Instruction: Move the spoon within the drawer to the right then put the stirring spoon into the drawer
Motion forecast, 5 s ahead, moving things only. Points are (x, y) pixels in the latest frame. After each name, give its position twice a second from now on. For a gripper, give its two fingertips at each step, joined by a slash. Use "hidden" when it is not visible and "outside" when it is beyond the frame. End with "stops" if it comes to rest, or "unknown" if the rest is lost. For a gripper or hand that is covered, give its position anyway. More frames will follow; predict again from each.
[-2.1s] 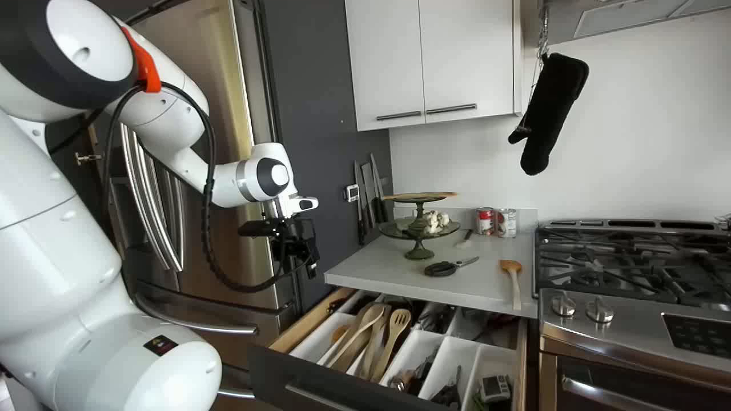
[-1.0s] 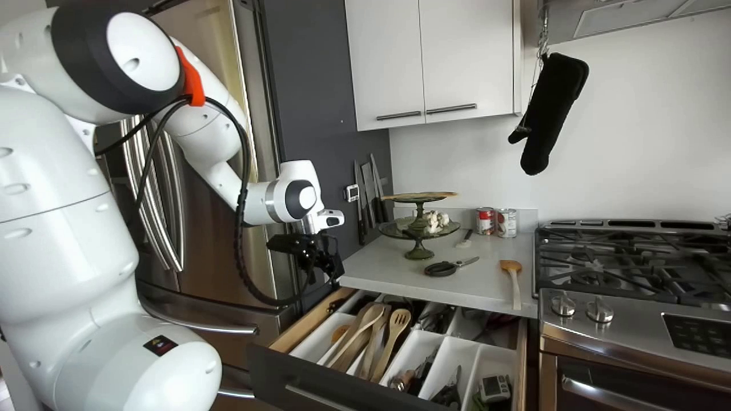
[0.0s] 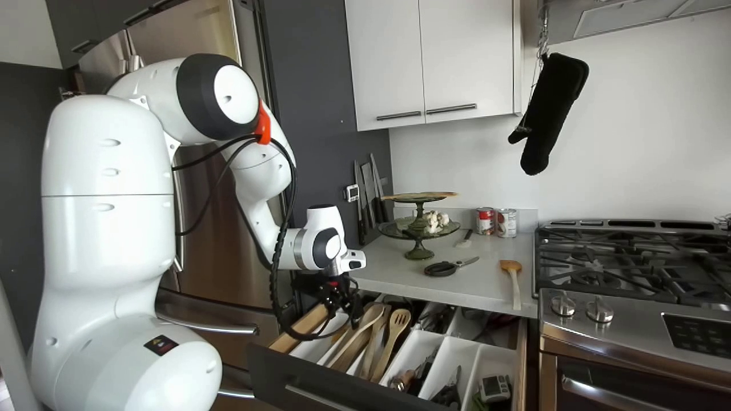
light wooden spoon: (354, 335) (354, 335) (354, 335) (354, 335) (354, 335) (354, 333) (352, 328) (345, 322) (351, 324) (367, 334) (377, 334)
gripper: (356, 327)/(334, 318) (361, 330)/(339, 320) (362, 335)/(348, 329) (360, 339)/(345, 331) (357, 339)/(351, 336) (358, 337)/(355, 336) (360, 327)/(357, 325) (345, 322)/(342, 319) (361, 325)/(358, 323) (375, 335)/(371, 333) (386, 331)/(382, 329)

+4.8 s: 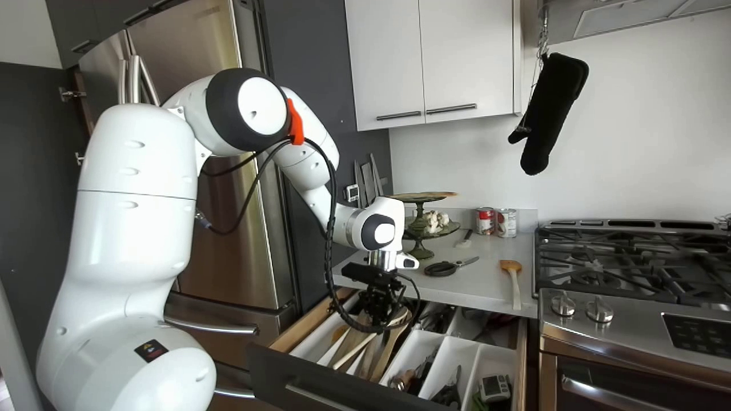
light wooden spoon: (373, 336) (381, 333) (384, 338) (387, 340) stops
gripper: (381, 334)/(377, 332) (390, 329)/(386, 328) (390, 337)/(386, 336) (393, 339)/(388, 338) (401, 337)/(383, 334) (397, 320)/(370, 313) (384, 310)/(360, 302) (375, 312)/(352, 304) (376, 311)/(353, 304) (416, 292)/(391, 290) (476, 278)/(445, 278)

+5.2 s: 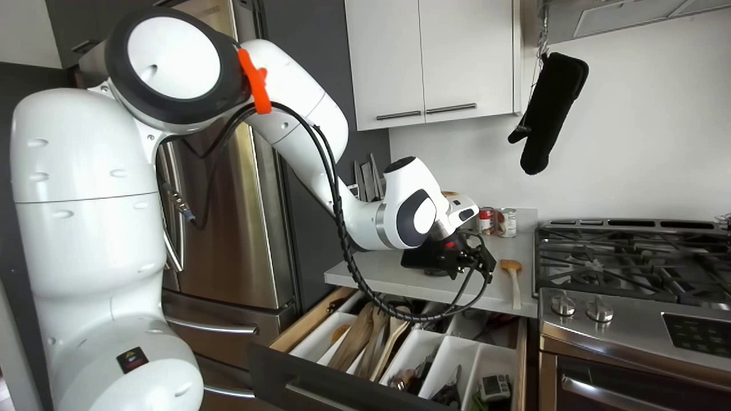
orange stirring spoon with pale handle: (514, 281) (514, 281) (514, 281) (514, 281) (514, 281) (514, 281) (514, 281) (514, 282) (511, 275) (505, 263) (496, 252)
gripper: (489, 280)/(457, 278) (488, 277)/(455, 275) (497, 269)/(463, 268) (536, 277)/(499, 274) (542, 279)/(506, 276) (533, 279)/(500, 276) (524, 286)/(505, 284) (525, 289)/(507, 287) (517, 289)/(510, 288) (509, 271)/(502, 269) (497, 257)/(490, 255)

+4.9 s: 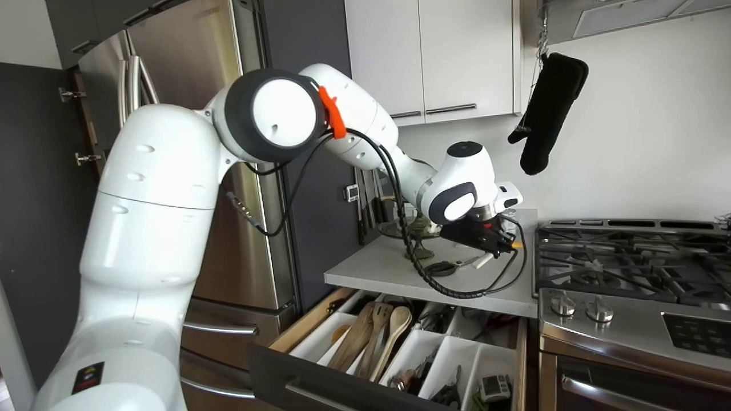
orange stirring spoon with pale handle: (500, 252) (466, 253) (432, 254) (395, 258) (378, 262) (357, 267) (324, 285) (311, 298) (312, 309) (315, 316) (319, 320)
gripper: (498, 257)/(491, 255) (486, 263)/(479, 261) (431, 258)/(425, 257) (379, 261)/(374, 261) (384, 262)/(379, 261) (359, 267)/(354, 266) (318, 285)/(313, 286) (309, 298)/(303, 298) (309, 311)/(303, 311) (316, 318)/(310, 318) (323, 322)/(317, 322)

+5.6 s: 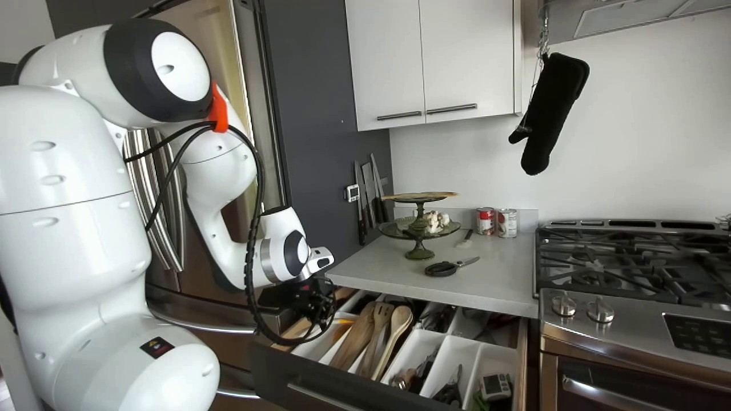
gripper: (324, 327)/(318, 327) (328, 330)/(315, 329) (335, 324)/(308, 321) (320, 331)/(290, 326) (327, 328)/(297, 322) (331, 332)/(303, 327) (329, 339)/(303, 334) (322, 343)/(311, 340) (318, 340)/(312, 339) (314, 329)/(309, 328) (315, 319)/(309, 318)

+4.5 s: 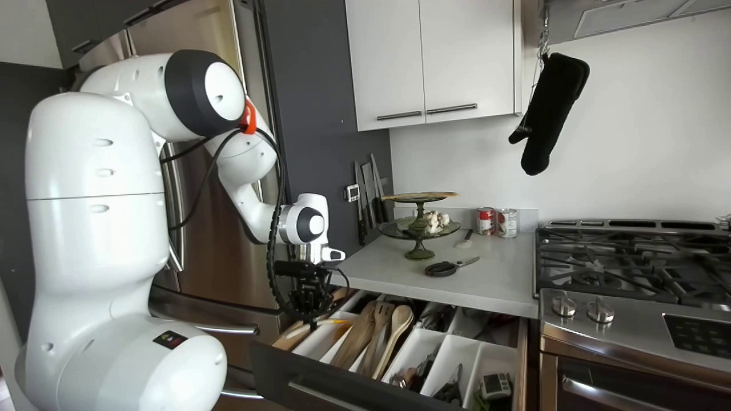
light wooden spoon: (393, 338) (393, 338) (393, 338) (393, 338) (391, 341) (388, 345) (385, 349) stops
orange stirring spoon with pale handle: (316, 325) (315, 314) (326, 312) (332, 320) (332, 327) (329, 333) (326, 338) stops
utensil drawer with dark front: (399, 353) (399, 353) (399, 353) (399, 353) (396, 355) (392, 359) (389, 363) stops
gripper: (315, 330)/(309, 329) (315, 319)/(309, 318) (322, 318)/(317, 318) (329, 328)/(324, 327) (329, 343)/(323, 342) (324, 353)/(319, 352) (320, 361)/(314, 360) (323, 355)/(306, 353) (340, 308)/(315, 304) (355, 271)/(327, 271) (368, 251)/(337, 250)

